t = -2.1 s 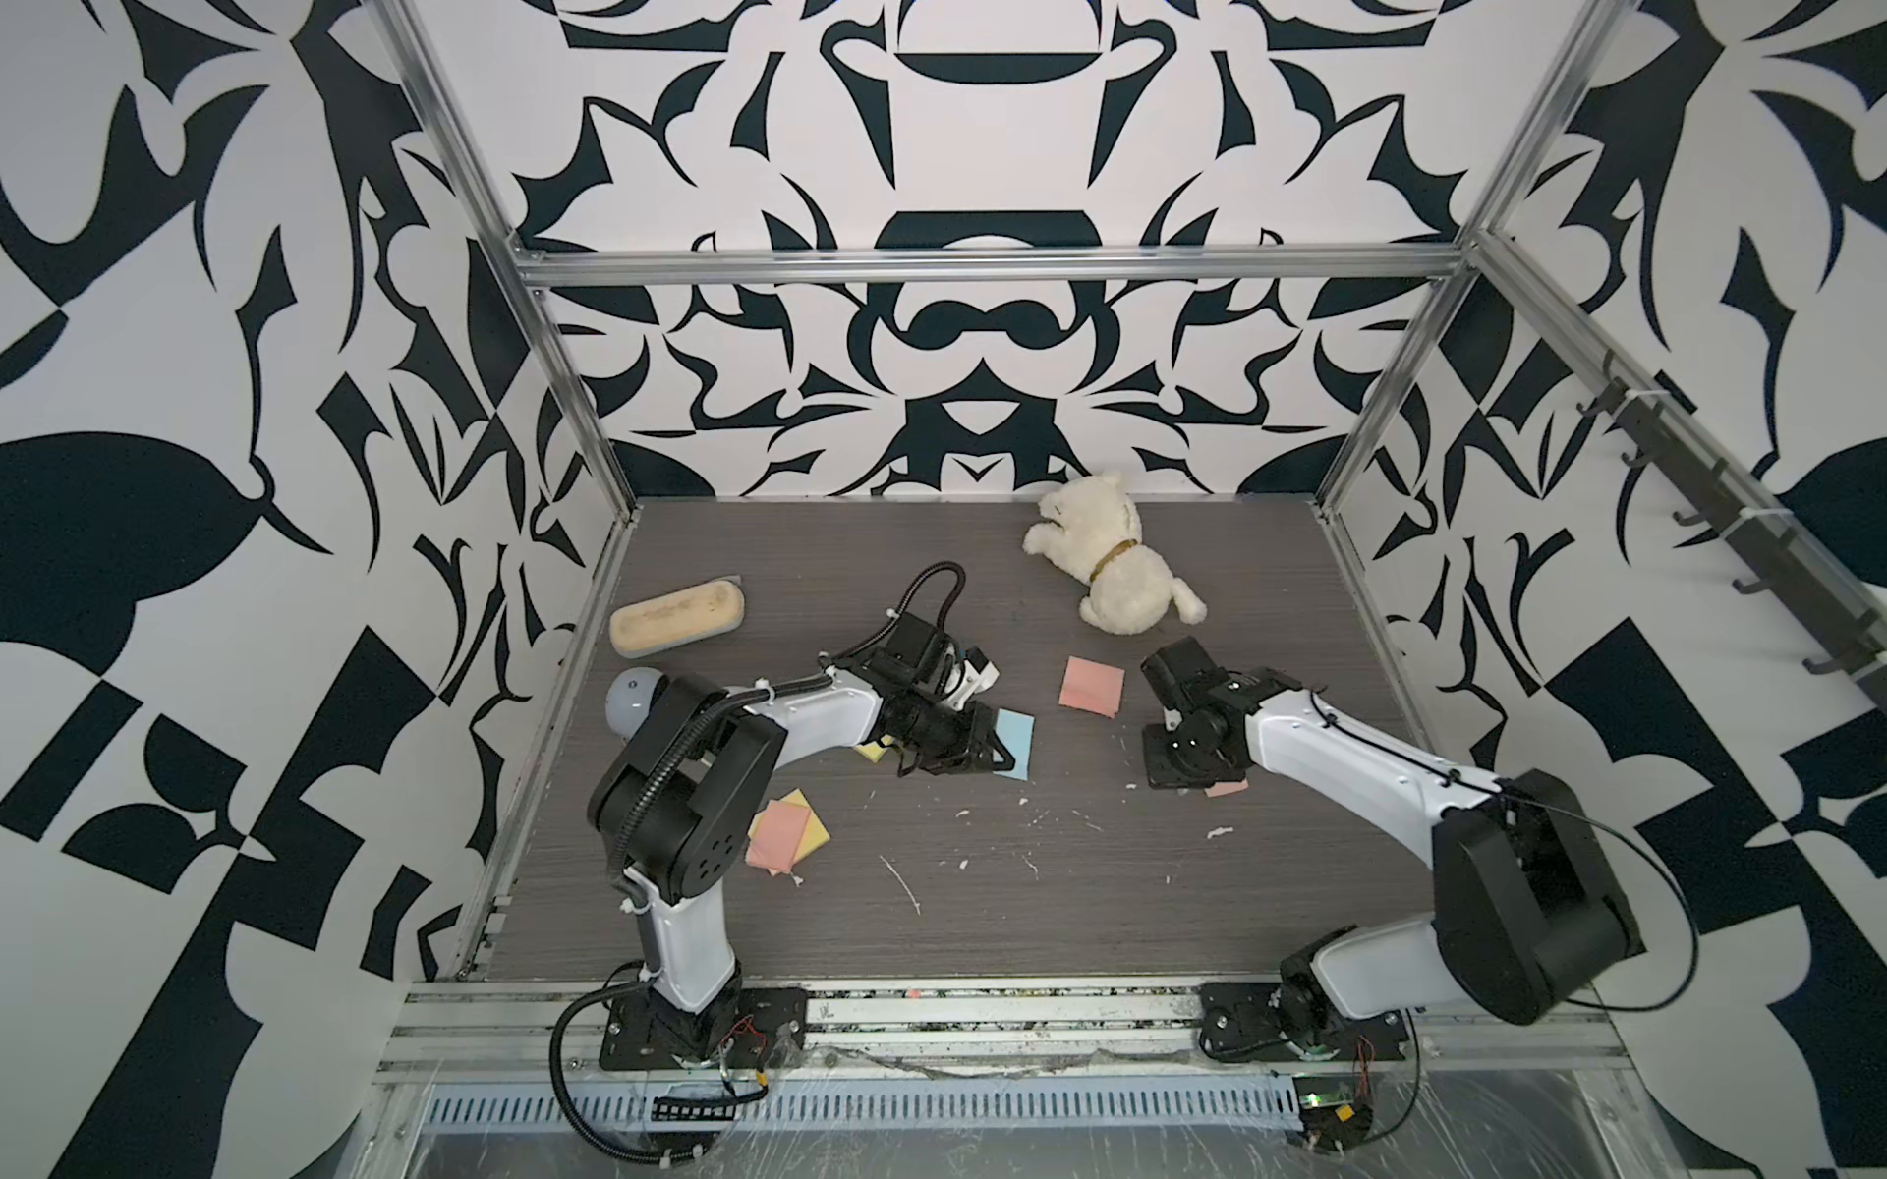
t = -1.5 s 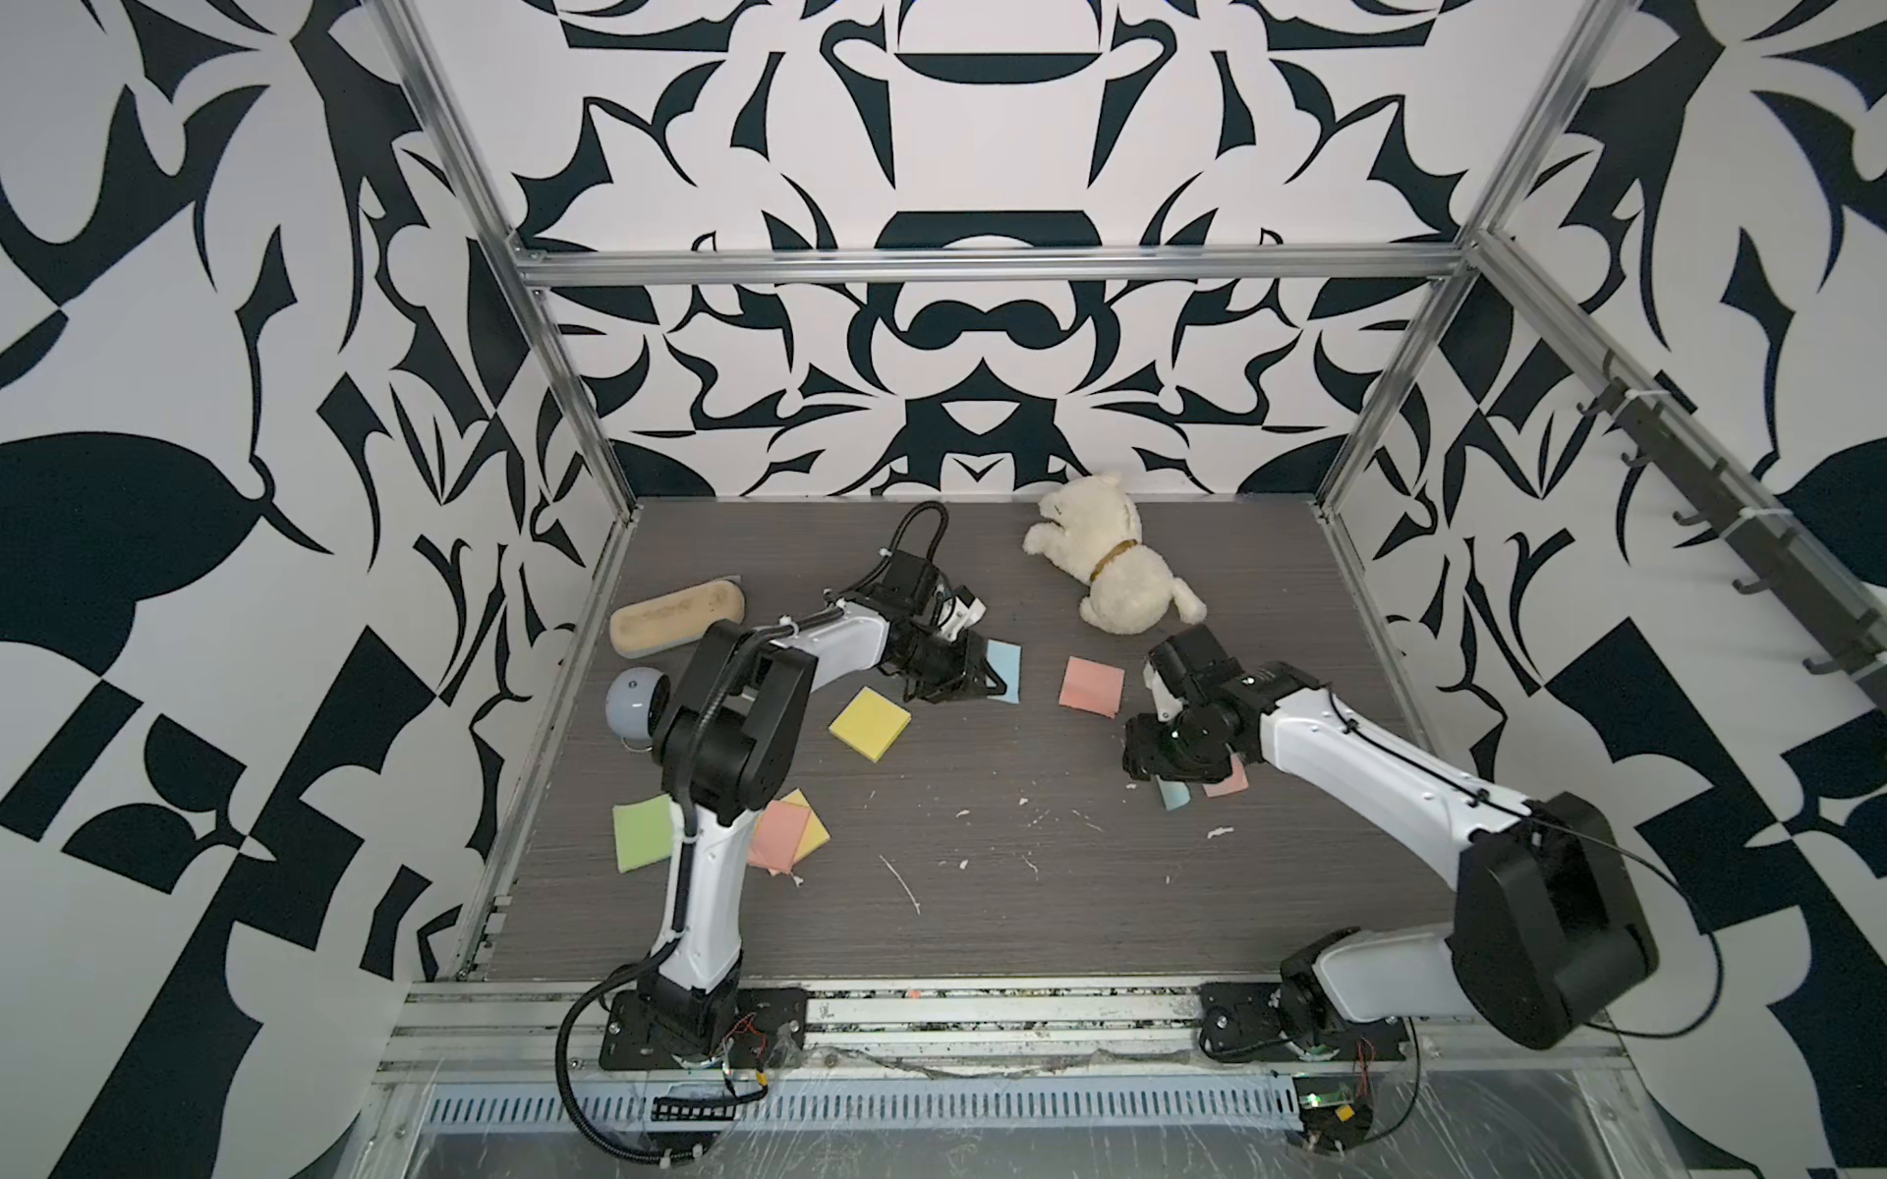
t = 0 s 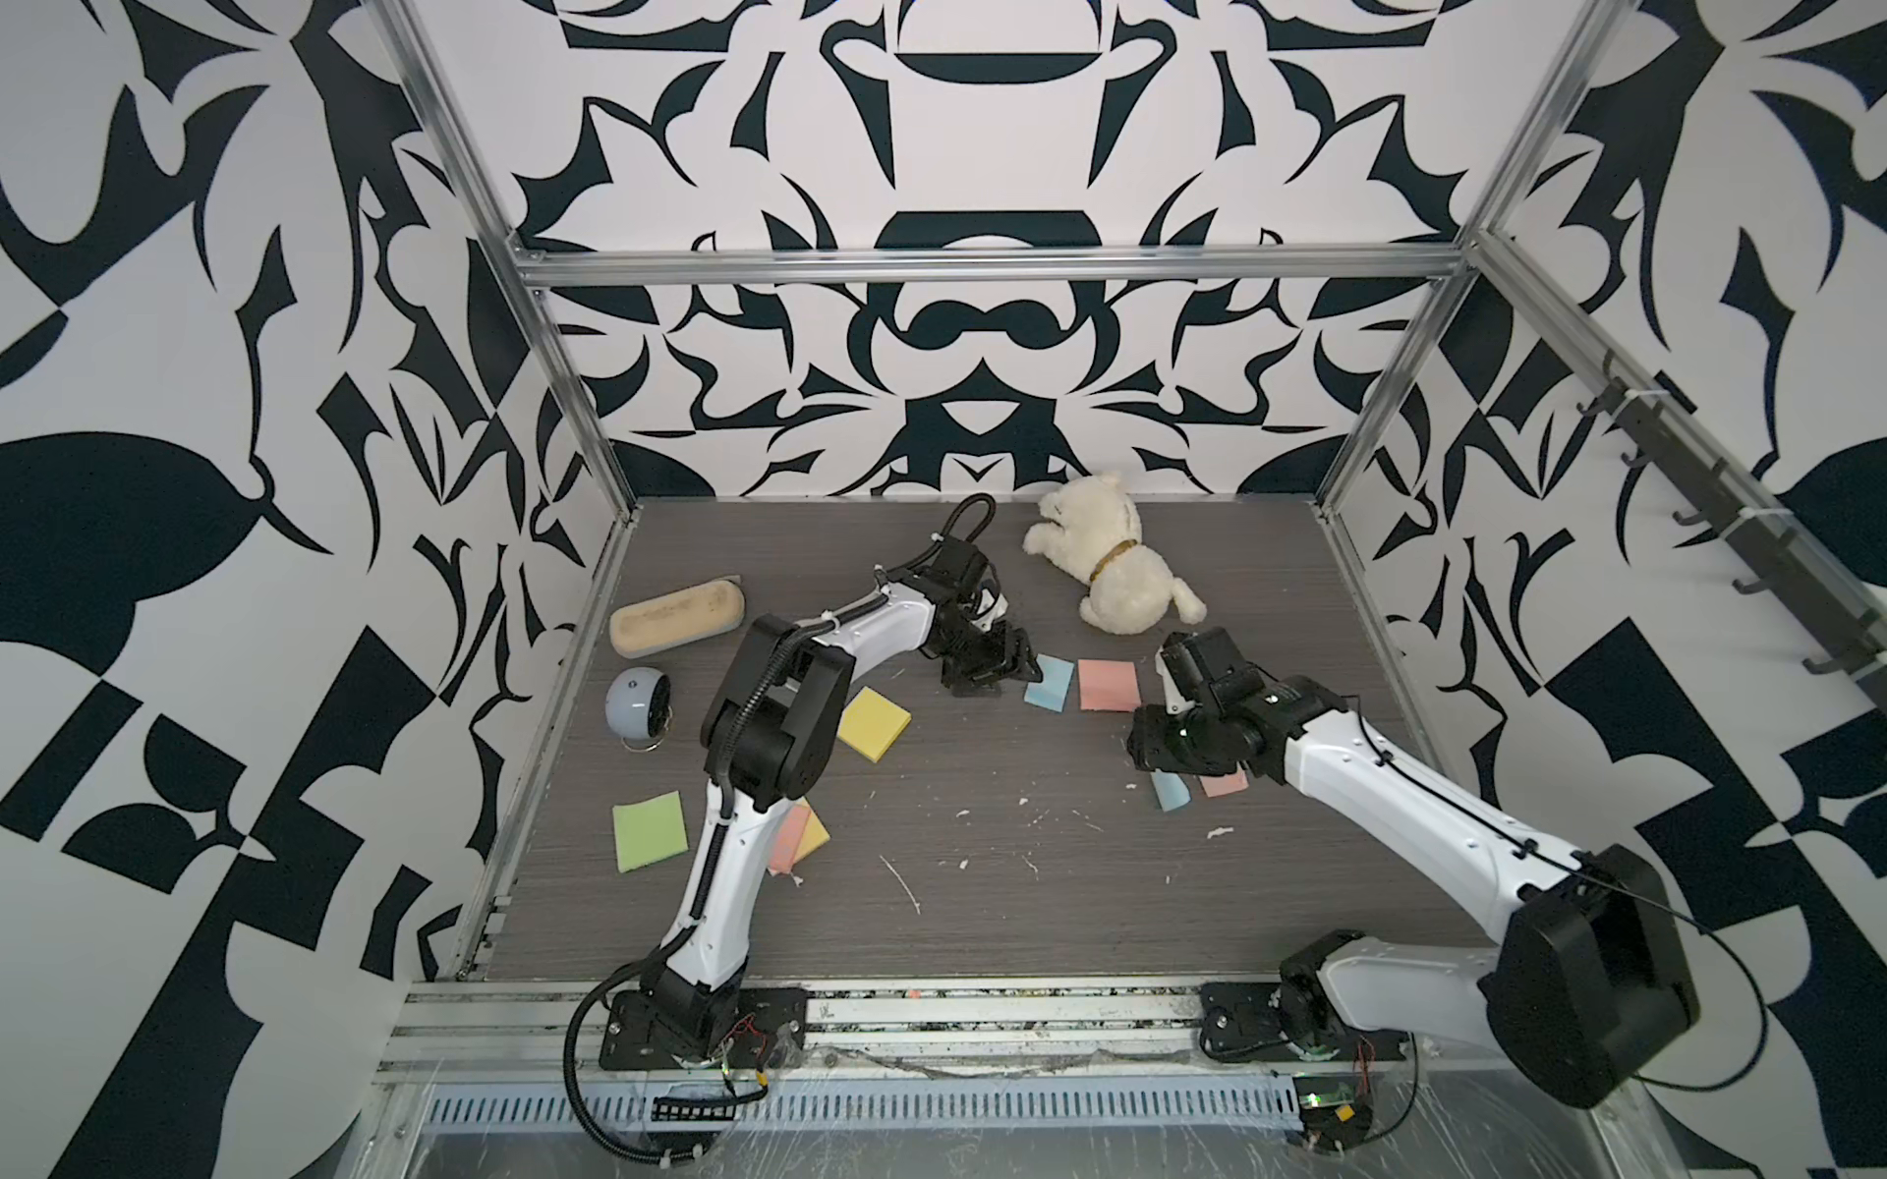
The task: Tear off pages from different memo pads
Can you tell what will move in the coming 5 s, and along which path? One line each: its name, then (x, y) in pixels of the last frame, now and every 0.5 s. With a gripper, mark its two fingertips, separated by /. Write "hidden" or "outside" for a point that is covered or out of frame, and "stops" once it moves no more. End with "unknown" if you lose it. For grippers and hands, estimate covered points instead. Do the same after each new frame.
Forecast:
robot's left gripper: (1002, 690)/(1041, 678) (953, 700)/(996, 691) (819, 752)/(859, 726) (835, 744)/(861, 721) (844, 732)/(859, 719) (844, 732)/(859, 718) (821, 717)/(846, 688) (839, 769)/(867, 744) (848, 752)/(871, 732) (841, 759)/(872, 734) (837, 694)/(868, 667)
robot's right gripper: (1129, 748)/(1166, 751) (1080, 742)/(1113, 741) (916, 754)/(947, 747) (879, 706)/(912, 700) (887, 714)/(899, 713) (893, 710)/(893, 710) (905, 710)/(905, 710) (902, 750)/(923, 754) (895, 745)/(906, 747) (890, 725)/(891, 725) (923, 700)/(924, 700)

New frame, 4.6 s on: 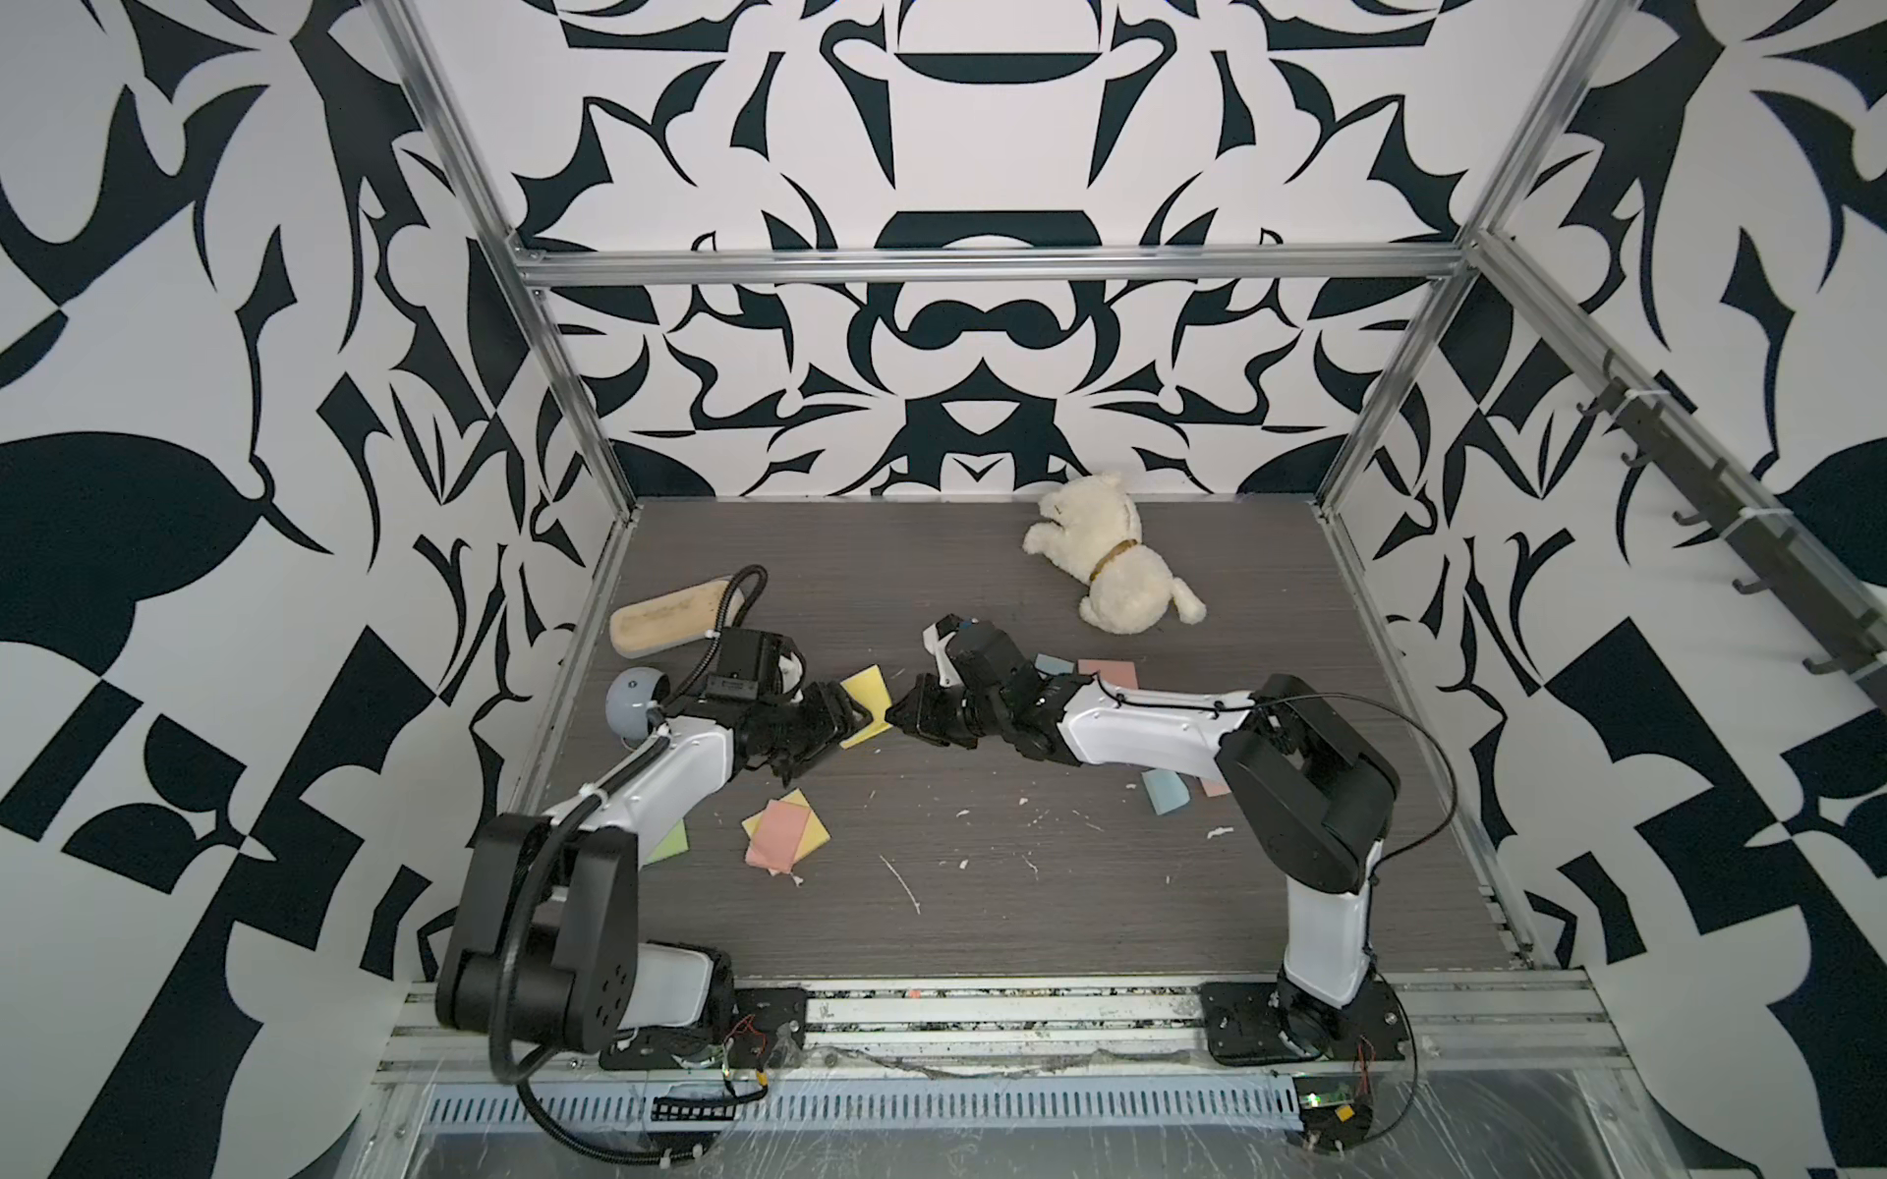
yellow memo pad: (861, 707) (892, 696) (910, 700) (911, 703) (922, 737) (931, 752) stops
yellow memo page: (861, 707) (892, 696) (910, 700) (911, 703) (922, 737) (931, 752) stops
robot's left gripper: (836, 743)/(869, 717) (848, 690)/(877, 663) (887, 677)/(904, 660) (904, 675)/(906, 673) (929, 718)/(931, 716) (948, 734)/(951, 733) stops
robot's right gripper: (889, 716)/(890, 717) (931, 701)/(932, 702) (944, 723)/(945, 723) (940, 723)/(943, 725) (931, 814)/(960, 779) (935, 796)/(964, 759) (937, 801)/(966, 761) (935, 800)/(957, 772) (938, 791)/(947, 781) stops

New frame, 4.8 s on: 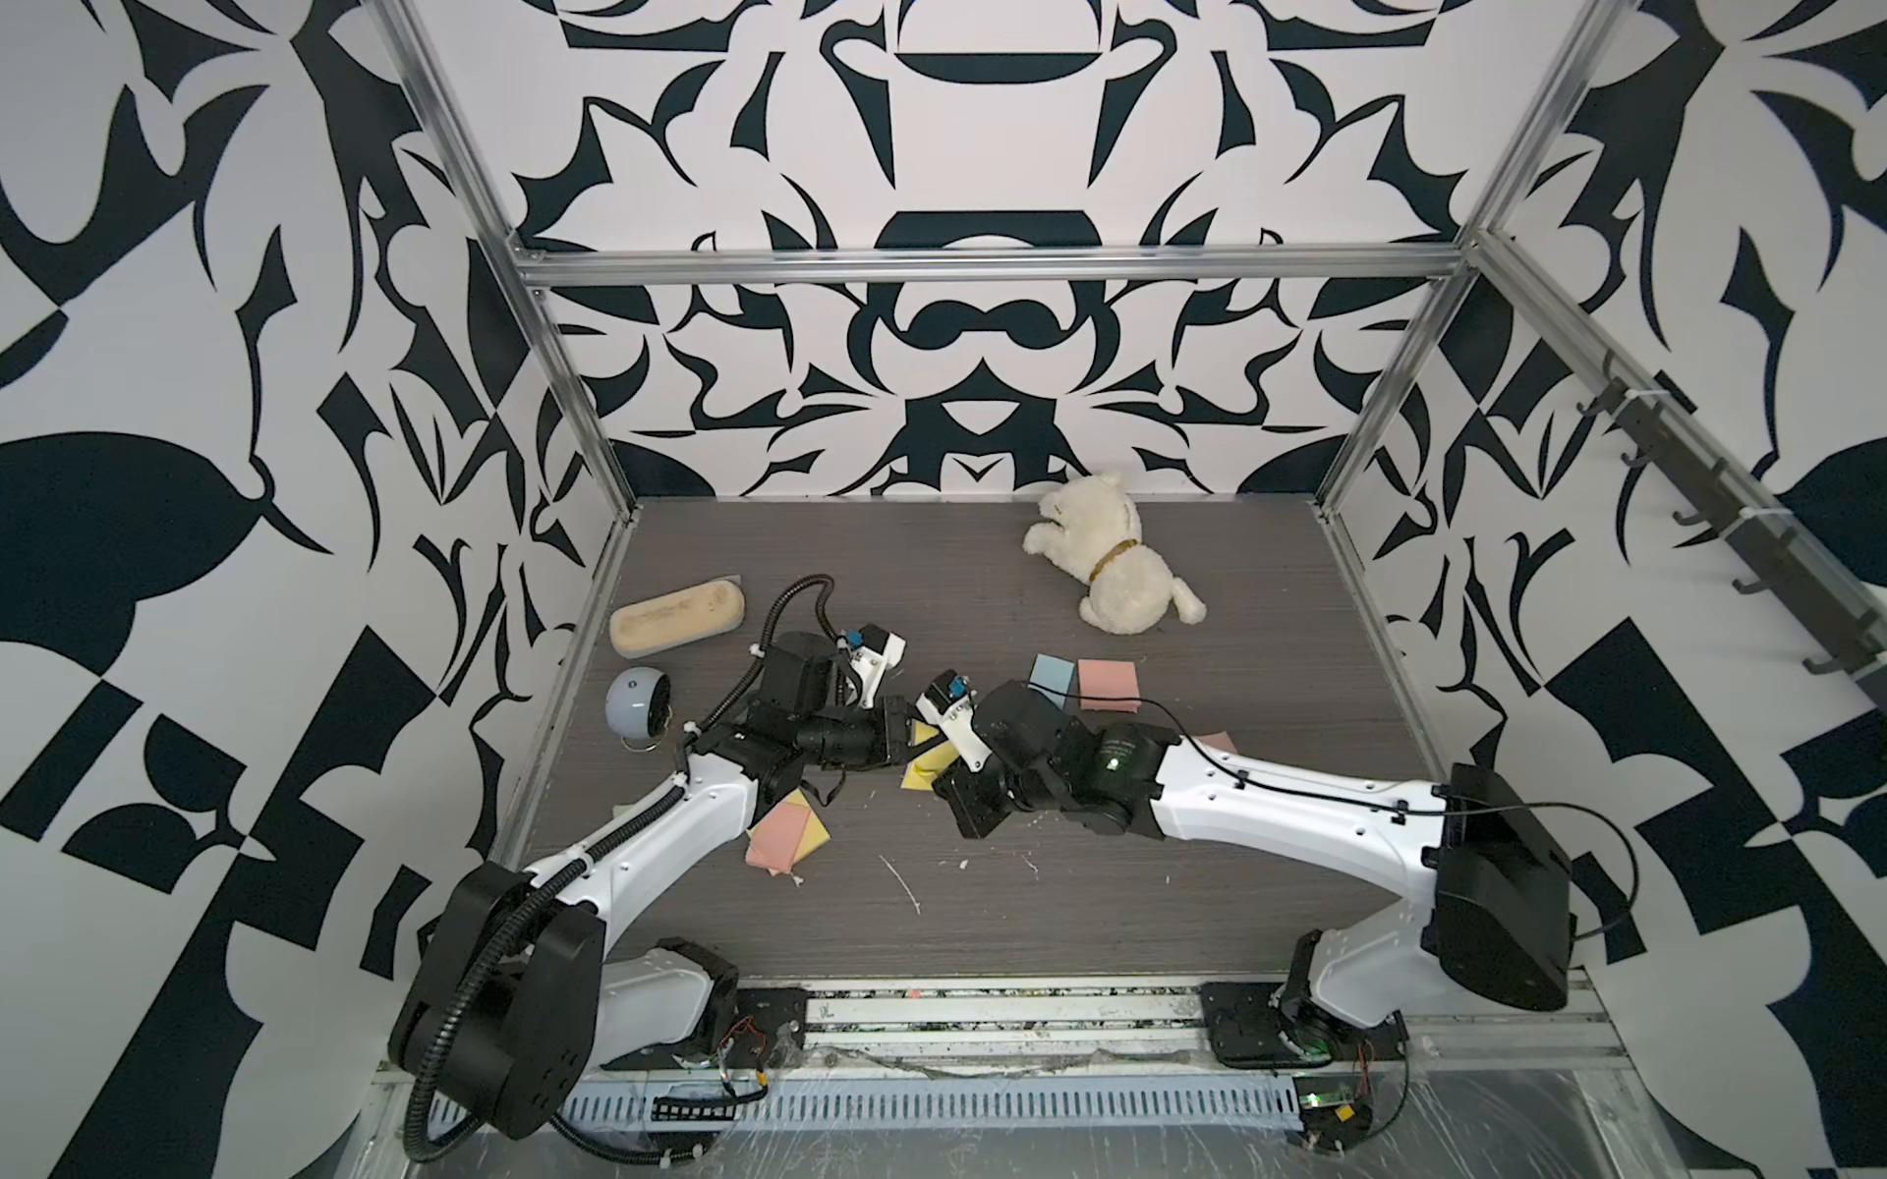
robot's right gripper: (937, 783)/(937, 783) (934, 781)/(934, 781) (936, 782)/(936, 782) (959, 786)/(984, 771) (927, 801)/(954, 778) (936, 787)/(949, 776) (929, 786)/(946, 772) (921, 797)/(947, 777) (931, 778)/(945, 770) (934, 790)/(950, 779) (952, 826)/(977, 785)

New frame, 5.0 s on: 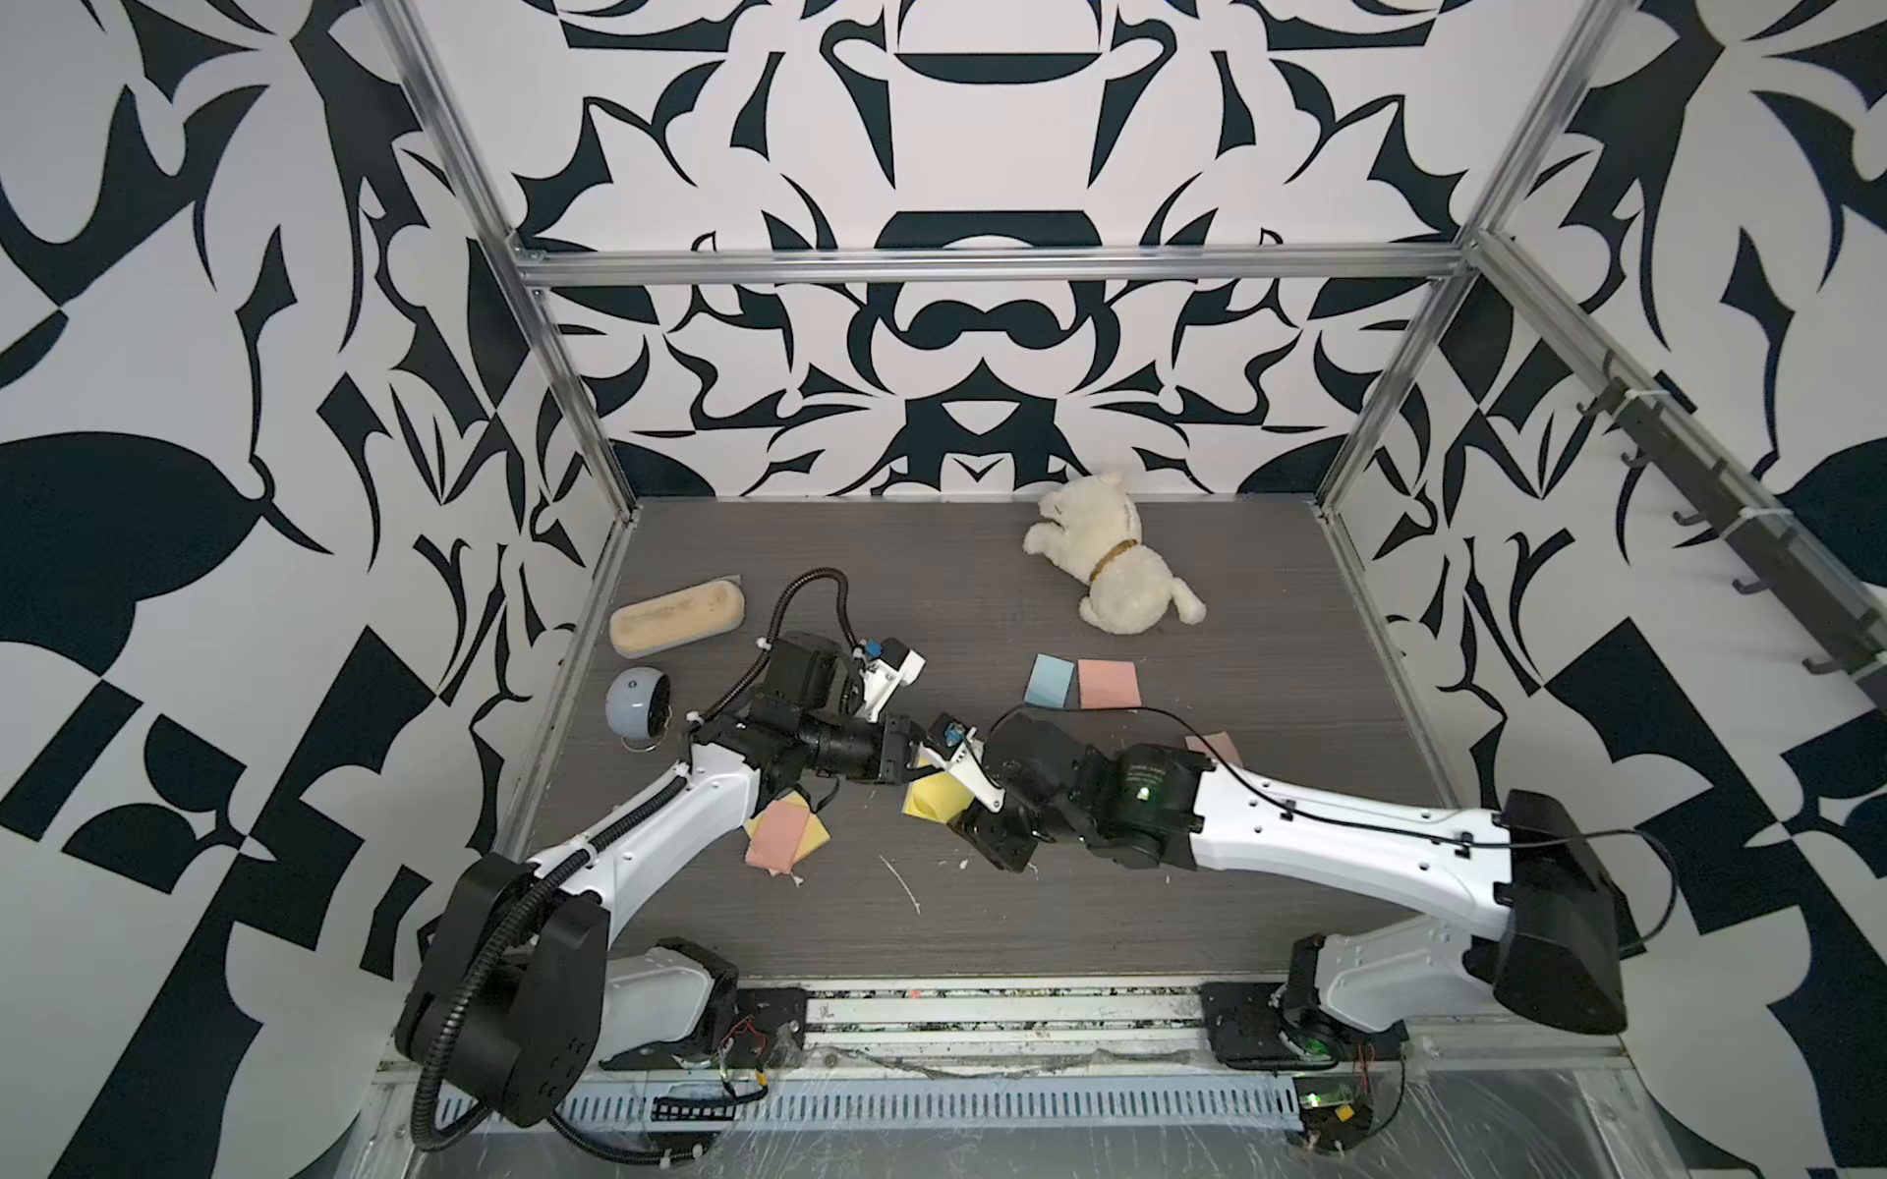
robot's right gripper: (952, 826)/(977, 785) (946, 825)/(968, 792) (933, 822)/(958, 784) (929, 815)/(949, 785) (931, 810)/(945, 789) (928, 798)/(934, 791) (933, 792)/(933, 792) (941, 779)/(944, 776) (933, 798)/(957, 777) (915, 803)/(943, 780) (915, 804)/(940, 784)

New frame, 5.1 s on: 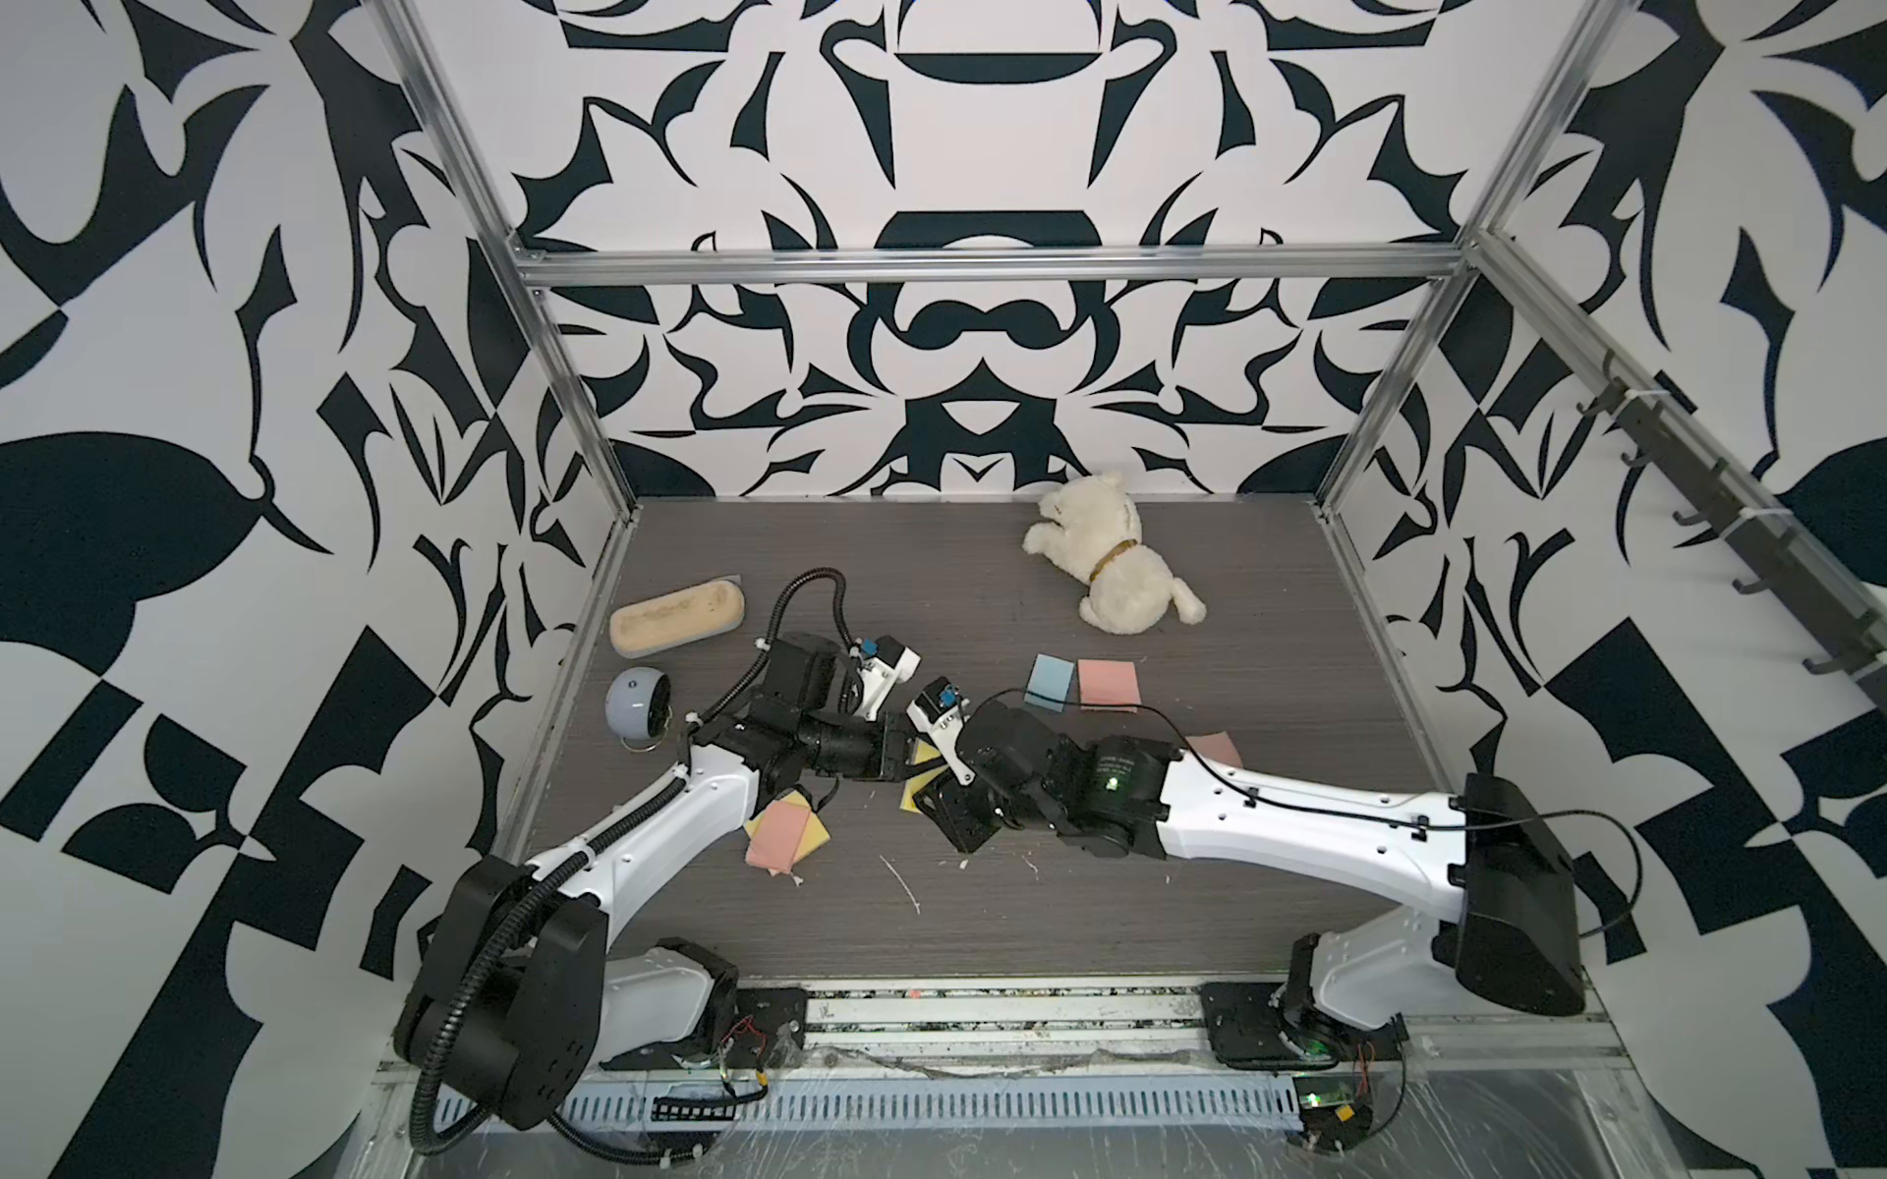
robot's left gripper: (948, 755)/(952, 755) (948, 755)/(952, 755) (948, 755)/(952, 755) (948, 755)/(952, 755) (949, 754)/(952, 754) (940, 753)/(959, 750) (903, 734)/(929, 734) (906, 773)/(936, 777) (916, 770)/(936, 773) stops
robot's right gripper: (916, 802)/(940, 783) (925, 793)/(942, 780) (921, 796)/(935, 785) (921, 793)/(926, 789) (928, 788)/(928, 788) (935, 778)/(935, 778) (943, 776)/(943, 776) (955, 756)/(955, 756) (958, 748)/(958, 748) (974, 730)/(993, 708) (940, 816)/(965, 774)

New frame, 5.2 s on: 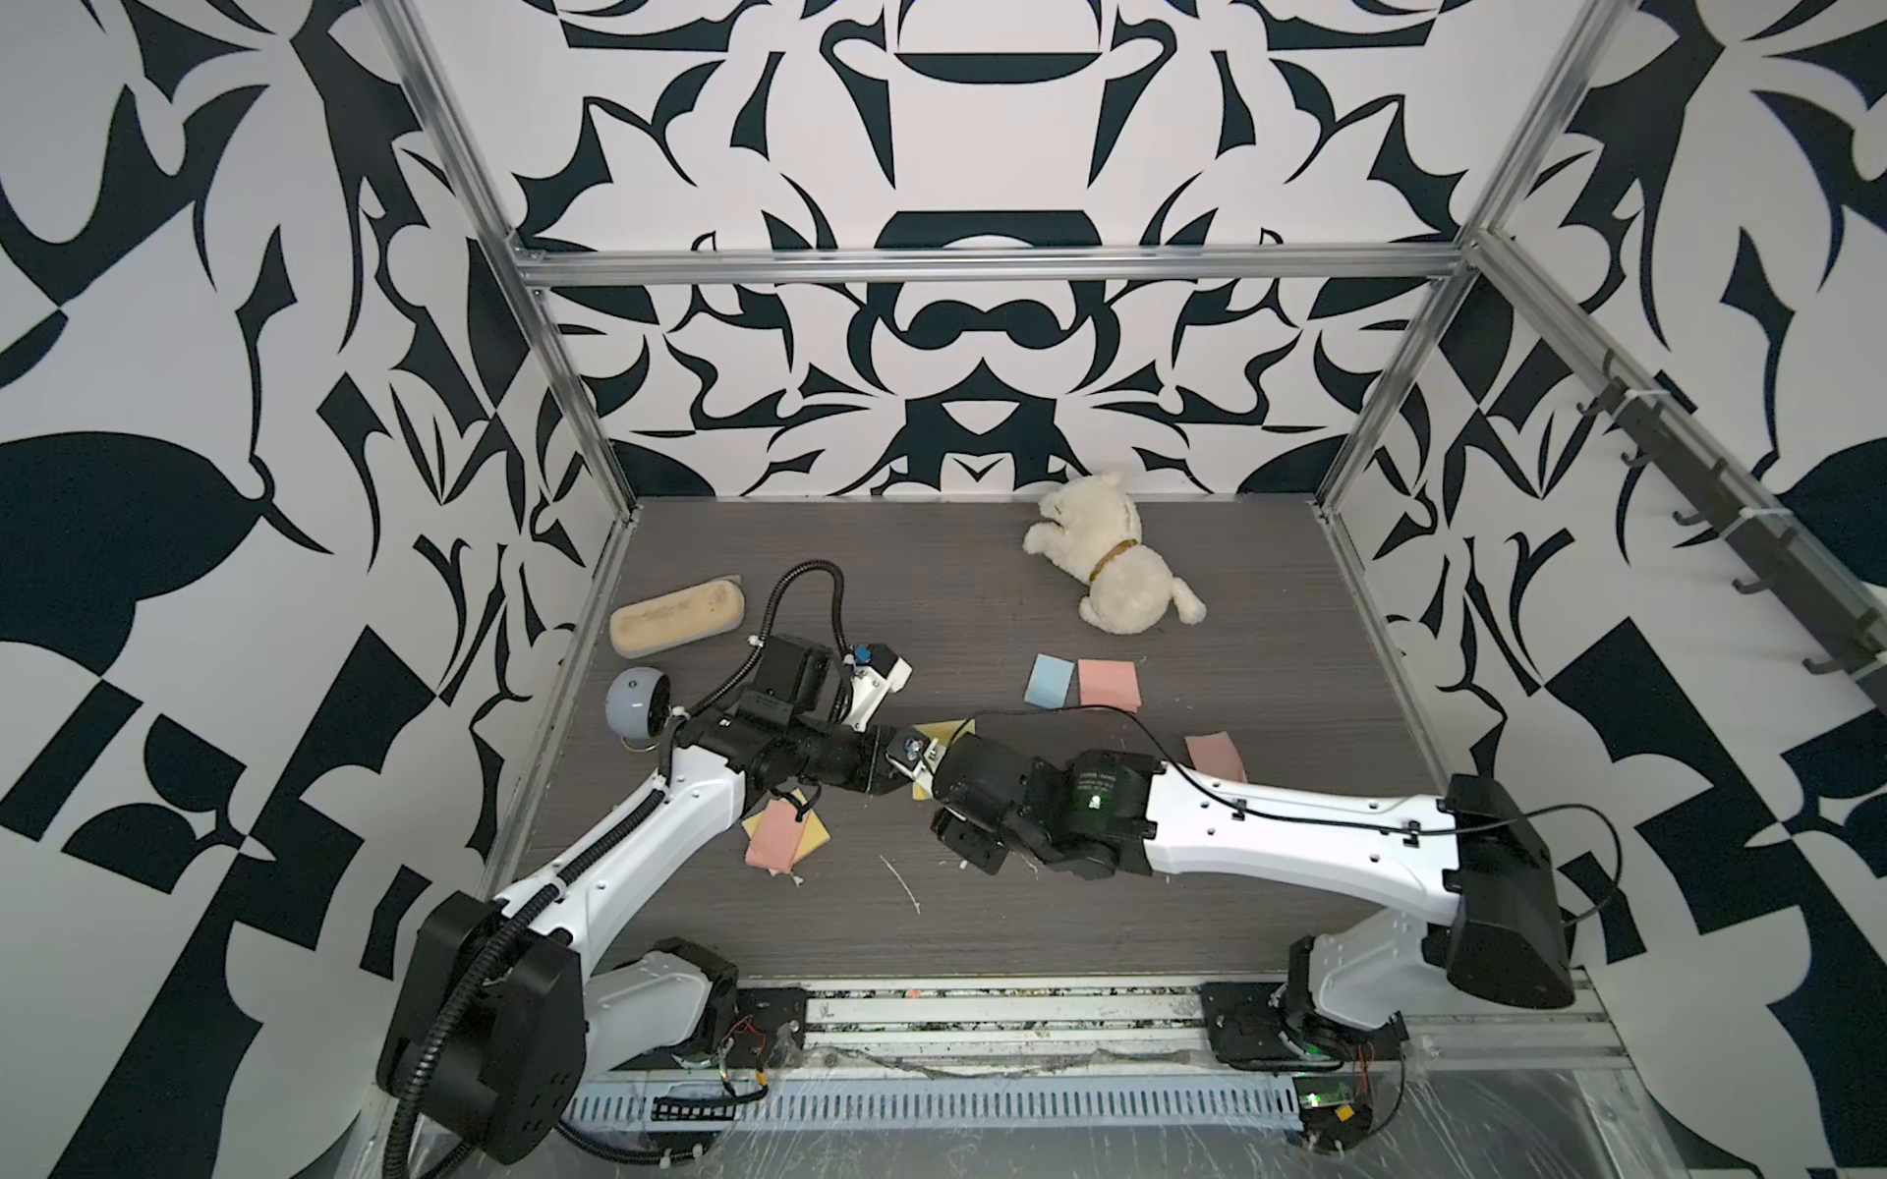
yellow memo pad: (947, 758) (947, 758) (943, 760) (960, 742) (972, 727) (971, 696) (984, 682) (1002, 687) hidden hidden (1002, 687)
yellow memo page: (947, 758) (947, 758) (970, 722) (1177, 746) (1291, 769) (1283, 778) (1283, 778) (1283, 778) hidden hidden (1283, 778)
robot's left gripper: (927, 767)/(929, 767) (927, 767)/(930, 767) (926, 767)/(929, 767) (937, 764)/(940, 764) (955, 739)/(959, 738) (951, 687)/(955, 686) (981, 684)/(985, 683) (930, 686)/(965, 685) (798, 730)/(839, 720) (752, 813)/(792, 784) (753, 828)/(788, 798)
robot's right gripper: (941, 812)/(963, 775) (939, 781)/(960, 750) (995, 714)/(995, 714) (1254, 697)/(1254, 697) (1264, 761)/(1283, 764) (1226, 684)/(1264, 695) (1163, 683)/(1198, 688) (1055, 683)/(1087, 681) (930, 766)/(956, 761) (843, 835)/(868, 827) (823, 819)/(850, 811)

